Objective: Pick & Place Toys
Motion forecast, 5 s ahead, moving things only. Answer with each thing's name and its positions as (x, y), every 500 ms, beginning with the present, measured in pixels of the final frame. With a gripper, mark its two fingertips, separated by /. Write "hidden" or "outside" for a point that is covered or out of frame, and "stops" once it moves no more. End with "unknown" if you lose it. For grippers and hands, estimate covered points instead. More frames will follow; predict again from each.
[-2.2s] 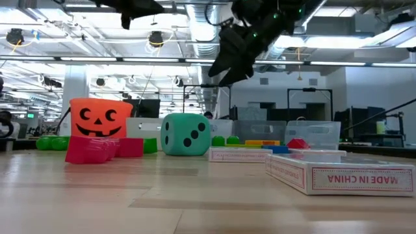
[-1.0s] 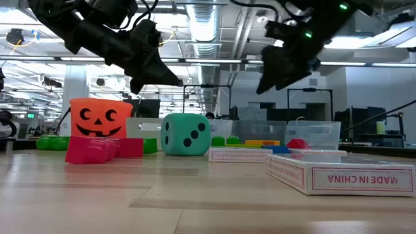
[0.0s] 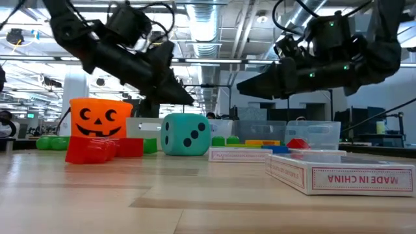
teal foam die: (186, 135) (178, 129) (189, 132) (198, 135) (198, 134) (199, 134) (200, 134) (186, 134) (173, 134) stops
green studded block: (226, 143) (226, 143) (227, 143) (228, 143) (229, 143) (232, 143) stops
robot's left gripper: (194, 102)/(194, 102) (190, 115)/(190, 115) (186, 78)/(186, 78) (189, 103)/(189, 103) (202, 113)/(202, 113) (212, 116)/(212, 116) (200, 119)/(200, 119) (186, 106)/(186, 106) (200, 102)/(200, 102) (191, 85)/(191, 85) (171, 114)/(171, 114)
robot's right gripper: (236, 87)/(238, 92) (233, 91)/(235, 94) (230, 89)/(232, 93) (223, 106)/(225, 108) (218, 98)/(221, 100) (217, 95)/(221, 97) (218, 99)/(222, 101) (218, 98)/(221, 106) (219, 99)/(221, 107) (220, 103)/(221, 110) (219, 105)/(223, 110)

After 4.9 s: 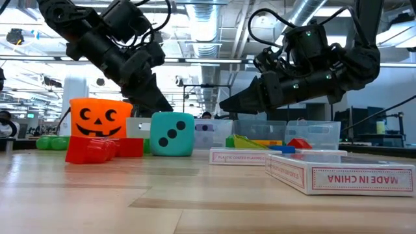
teal foam die: (172, 134) (172, 134) (172, 134) (180, 134) (182, 134) (184, 134) (187, 134) stops
robot's left gripper: (171, 113)/(171, 113) (172, 93)/(172, 93) (144, 113)/(144, 113) (164, 128)/(164, 128) (165, 129)/(165, 129) (170, 124)/(170, 124) (172, 121)/(172, 121) (172, 121)/(172, 121) (172, 121)/(172, 121) (174, 119)/(174, 119) (175, 118)/(175, 118)
robot's right gripper: (219, 105)/(222, 110) (218, 105)/(223, 110) (218, 105)/(223, 111) (219, 106)/(223, 112) (219, 101)/(220, 107) (213, 99)/(216, 108) (204, 106)/(212, 113) (200, 106)/(211, 115) (199, 105)/(210, 115) (197, 110)/(210, 118) (199, 114)/(211, 121)

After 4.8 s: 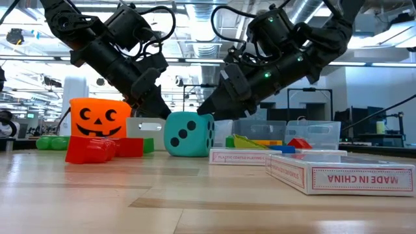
teal foam die: (189, 134) (190, 133) (189, 133) (189, 134) (190, 134) (192, 132) (196, 130) (199, 131) (199, 131) (201, 109) (206, 82)
robot's left gripper: (174, 119)/(174, 119) (176, 118)/(176, 118) (176, 118)/(176, 118) (175, 118)/(175, 118) (163, 132)/(163, 132) (166, 128)/(166, 128) (177, 114)/(177, 114) (177, 113)/(177, 113) (178, 113)/(178, 113) (180, 109)/(180, 109) (173, 56)/(173, 56)
robot's right gripper: (198, 112)/(210, 120) (200, 114)/(210, 122) (199, 113)/(207, 118) (198, 110)/(205, 115) (198, 111)/(206, 115) (197, 109)/(206, 115) (198, 112)/(208, 117) (203, 121)/(212, 125) (203, 118)/(210, 124) (199, 94)/(207, 101) (203, 61)/(212, 66)

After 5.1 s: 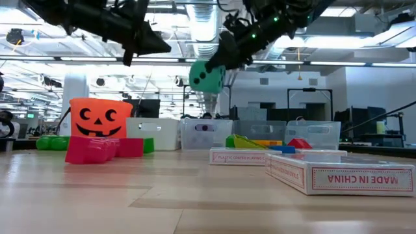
teal foam die: (207, 77) (207, 109) (203, 110) (204, 113) (208, 119) (208, 126) (204, 134) stops
robot's left gripper: (171, 49)/(171, 49) (166, 53)/(166, 53) (166, 53)/(166, 53) (166, 53)/(166, 53) (166, 53)/(166, 53) (164, 57)/(164, 57) (163, 59)/(163, 59) (165, 53)/(165, 53) (170, 36)/(170, 36) stops
robot's right gripper: (206, 66)/(215, 70) (206, 98)/(213, 100) (200, 98)/(209, 100) (203, 104)/(212, 105) (206, 108)/(213, 109) (198, 93)/(205, 95) (206, 100)/(212, 104) (275, 65)/(269, 61) (311, 45)/(308, 60) (302, 88)/(312, 100) (292, 119)/(308, 130)

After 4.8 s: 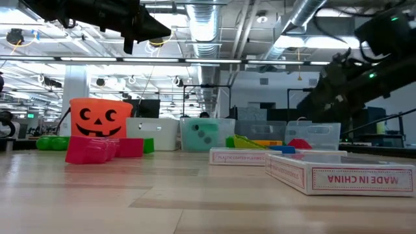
small red toy block: (299, 145) (299, 145) (300, 146) (304, 146) (309, 137) (315, 97) (316, 95) (298, 142) (297, 143) stops
robot's left gripper: (170, 33)/(170, 33) (166, 43)/(166, 43) (163, 55)/(163, 55) (163, 55)/(163, 55) (163, 55)/(163, 55) (164, 58)/(164, 58) (164, 58)/(164, 58) (164, 58)/(164, 58) (164, 58)/(164, 58) (203, 58)/(203, 58) (223, 66)/(223, 66)
robot's right gripper: (296, 108)/(310, 121) (282, 139)/(299, 146) (272, 157)/(290, 158) (281, 157)/(293, 158) (294, 148)/(300, 149) (300, 97)/(307, 99) (302, 96)/(310, 97) (292, 100)/(305, 100) (281, 98)/(295, 103) (272, 77)/(284, 85) (277, 87)/(289, 98)

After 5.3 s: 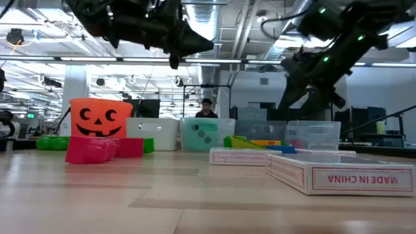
orange block: (269, 144) (269, 144) (272, 144) (282, 145) (291, 145) (295, 145) stops
dark green block: (278, 145) (278, 145) (281, 145) (301, 145) (320, 146) (329, 146) stops
robot's left gripper: (213, 45)/(213, 45) (205, 46)/(205, 46) (204, 49)/(204, 49) (204, 49)/(204, 49) (204, 49)/(204, 49) (204, 49)/(204, 49) (204, 49)/(204, 49) (202, 55)/(202, 55) (201, 59)/(201, 59) stops
robot's right gripper: (278, 111)/(292, 119) (254, 125)/(269, 128) (264, 141)/(280, 142) (284, 143)/(299, 143) (305, 149)/(320, 145) (300, 134)/(315, 130) (309, 102)/(331, 102) (335, 134)/(362, 134) (326, 142)/(353, 142) (326, 156)/(353, 155) (334, 155)/(344, 155)

